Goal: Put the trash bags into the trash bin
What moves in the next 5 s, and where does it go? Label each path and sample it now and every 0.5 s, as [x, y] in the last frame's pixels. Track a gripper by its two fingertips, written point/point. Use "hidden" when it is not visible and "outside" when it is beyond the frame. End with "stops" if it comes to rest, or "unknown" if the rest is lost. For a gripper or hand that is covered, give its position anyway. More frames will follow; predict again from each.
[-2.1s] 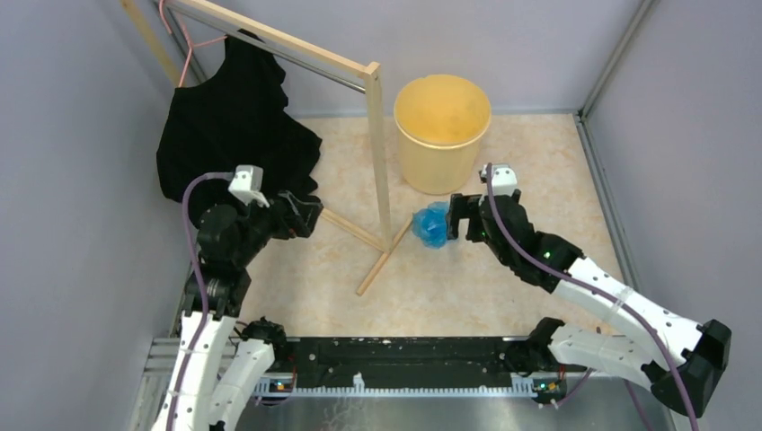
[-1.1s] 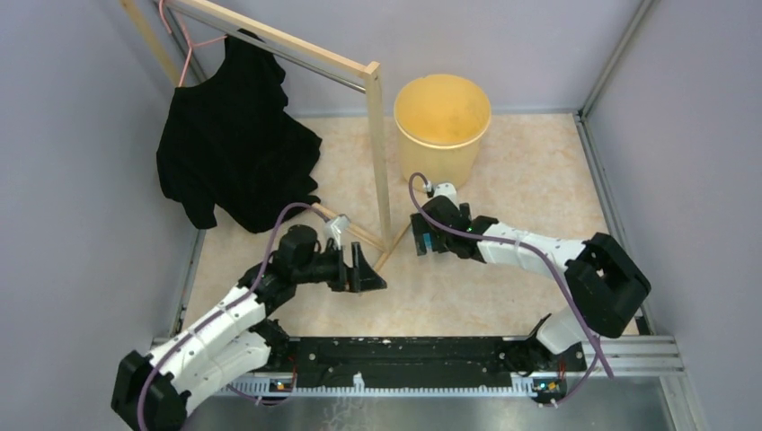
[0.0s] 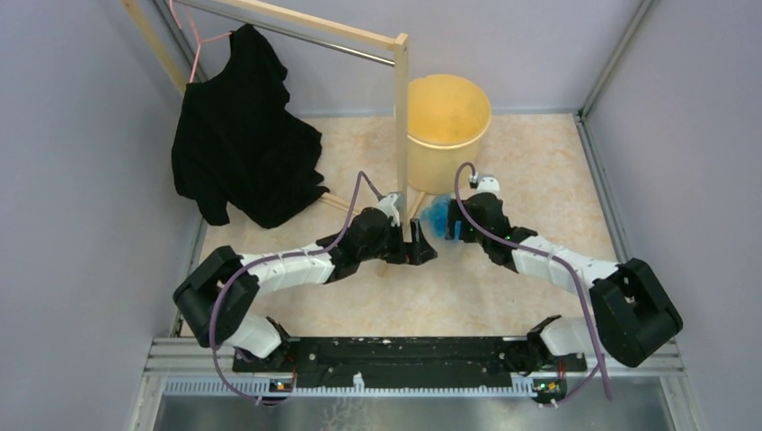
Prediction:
blue plastic trash bag: [443, 219] [443, 219] [433, 224] [419, 251] [415, 276] [416, 278] [413, 270] [411, 261] [415, 262] [413, 252] [415, 250]
robot's left gripper: [410, 251]/[435, 253] [392, 228]/[418, 226] [382, 243]/[405, 246] [374, 263]/[394, 269] [386, 263]/[409, 276] [388, 264]/[411, 280] [387, 249]/[387, 249] [403, 251]/[403, 251] [406, 254]/[406, 254] [376, 242]/[376, 242] [372, 246]/[372, 246]
robot's right gripper: [448, 225]/[476, 225] [447, 224]/[477, 225] [440, 223]/[456, 222] [428, 257]/[428, 257] [424, 280]/[424, 280] [424, 280]/[424, 279] [429, 272]/[437, 270] [428, 271]/[441, 269] [428, 267]/[429, 267] [454, 230]/[454, 230] [462, 265]/[462, 265]

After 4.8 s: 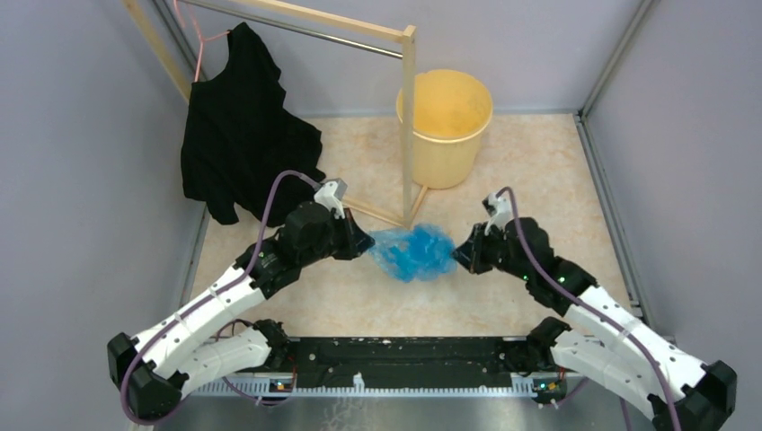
blue plastic trash bag: [413, 252] [419, 247] [401, 262] [400, 276] [407, 273] [402, 268] [394, 256] [387, 247] [375, 246] stops
robot's left gripper: [373, 241]/[373, 241] [369, 240]/[369, 240] [388, 243]/[388, 243] [403, 248]/[403, 248] [407, 247]/[407, 247] [400, 243]/[400, 243] [393, 237]/[393, 237] [375, 228]/[375, 228] [349, 204]/[349, 204] [380, 211]/[380, 211] [382, 213]/[382, 213]
robot's right gripper: [451, 252]/[451, 252] [472, 239]/[474, 239] [438, 254]/[455, 246] [432, 253]/[439, 253] [426, 255]/[432, 254] [427, 247]/[432, 246] [401, 271]/[417, 259] [415, 260]/[418, 259] [425, 257]/[431, 257] [403, 268]/[423, 258] [367, 256]/[381, 245]

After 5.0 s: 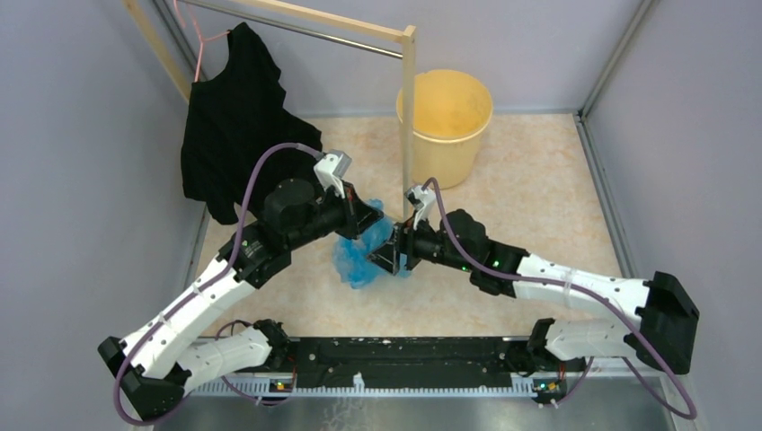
blue plastic trash bag: [370, 248] [374, 238] [398, 246] [401, 251] [412, 229] [422, 247] [428, 230] [405, 230] [387, 225] [394, 235] [385, 248]
robot's left gripper: [382, 213]/[382, 213] [362, 208]/[386, 217] [353, 234]/[383, 241] [365, 239]/[375, 240] [393, 190]/[393, 190] [379, 235]/[379, 235] [352, 194]/[352, 194] [326, 218]/[326, 218] [309, 212]/[309, 212] [313, 217]/[319, 218] [323, 191]/[359, 208]
robot's right gripper: [366, 255]/[380, 244] [402, 236]/[402, 236] [443, 263]/[443, 263] [441, 268]/[441, 268] [464, 227]/[464, 227] [466, 258]/[466, 258] [498, 221]/[498, 220] [473, 266]/[473, 266] [446, 268]/[446, 268] [456, 247]/[456, 247] [456, 247]/[456, 247]

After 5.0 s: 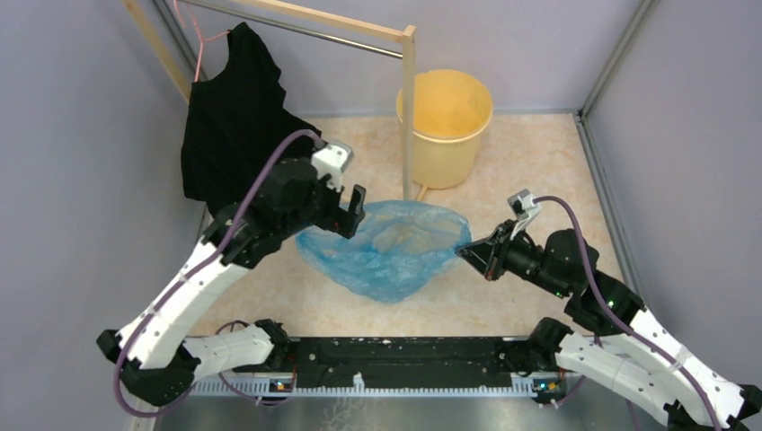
blue plastic trash bag: [385, 249] [374, 253] [339, 226] [340, 200] [362, 230] [364, 235] stops
yellow trash bin: [444, 127] [444, 127] [444, 127] [444, 127] [444, 127] [444, 127] [444, 127] [444, 127] [445, 129] [454, 149] [469, 196]
robot's left gripper: [328, 196]/[362, 214] [336, 207]/[347, 213] [278, 157]/[278, 157] [321, 202]/[321, 202] [329, 191]/[329, 191] [320, 196]/[320, 196] [320, 195]/[320, 195] [324, 197]/[324, 197] stops
robot's right gripper: [457, 247]/[457, 247] [456, 247]/[456, 247] [411, 219]/[411, 218] [415, 262]/[415, 262] [422, 236]/[450, 227] [462, 211]/[502, 205] [482, 171]/[517, 183] [473, 123]/[504, 140] [479, 123]/[491, 128] [513, 144]/[514, 144] [515, 194]/[516, 194]

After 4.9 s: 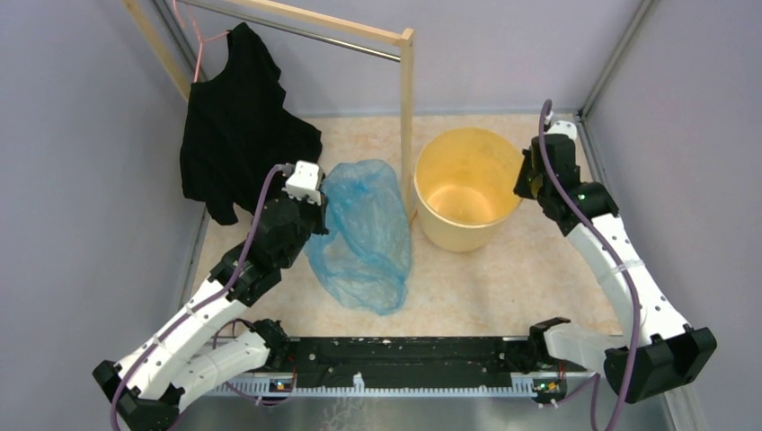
blue plastic trash bag: [362, 237] [362, 237] [362, 237] [361, 237] [346, 233] [329, 251] [322, 266] [332, 263] [354, 263] [368, 267] [373, 269]
yellow trash bin: [468, 188] [471, 218] [473, 230] stops
robot's left gripper: [327, 197]/[327, 197] [327, 198]/[327, 198] [327, 198]/[327, 198] [327, 198]/[327, 198] [302, 187]/[302, 187] [311, 190]/[311, 190] [312, 190]/[312, 190] [284, 190]/[321, 201] [312, 204]/[342, 226] [347, 220]/[360, 230] [348, 203]/[348, 203]
robot's right gripper: [522, 180]/[524, 180] [521, 210]/[522, 210] [510, 213]/[541, 213] [476, 198]/[505, 188] [367, 228]/[391, 207] [329, 250]/[357, 228] [342, 229]/[354, 222] [365, 193]/[365, 193] [369, 190]/[369, 190] [366, 195]/[366, 195] [355, 221]/[360, 217]

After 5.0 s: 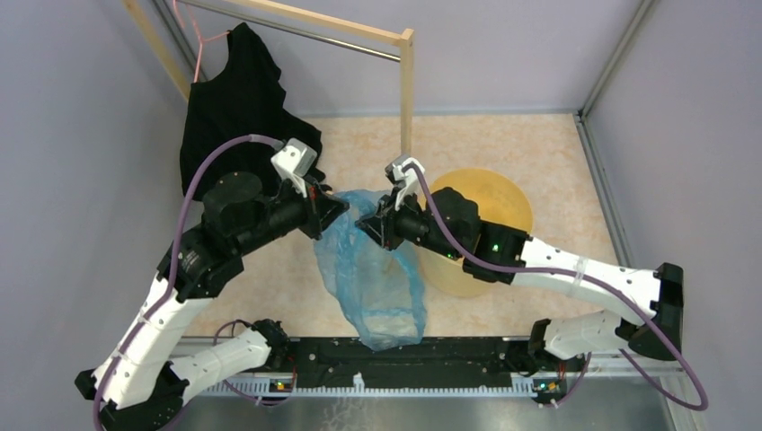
blue plastic trash bag: [373, 269] [369, 271] [359, 269] [352, 255] [350, 250] [426, 218] [485, 212] [504, 222] [517, 210] [506, 210] [506, 224]
robot's left gripper: [348, 203]/[348, 203] [357, 191]/[357, 191] [358, 180]/[358, 180] [359, 175]/[359, 175] [335, 174]/[362, 185] [272, 160]/[306, 182] [359, 165]/[384, 188] [427, 166]/[450, 196] [441, 146]/[470, 176] [451, 188]/[477, 211] [436, 177]/[463, 202]
robot's right gripper: [356, 221]/[360, 217] [346, 235]/[367, 214] [334, 242]/[367, 221] [340, 227]/[348, 224] [357, 207]/[357, 207] [425, 166]/[425, 166] [534, 185]/[534, 185] [559, 179]/[560, 179] [553, 176]/[553, 176] [491, 163]/[491, 163] [512, 191]/[512, 191]

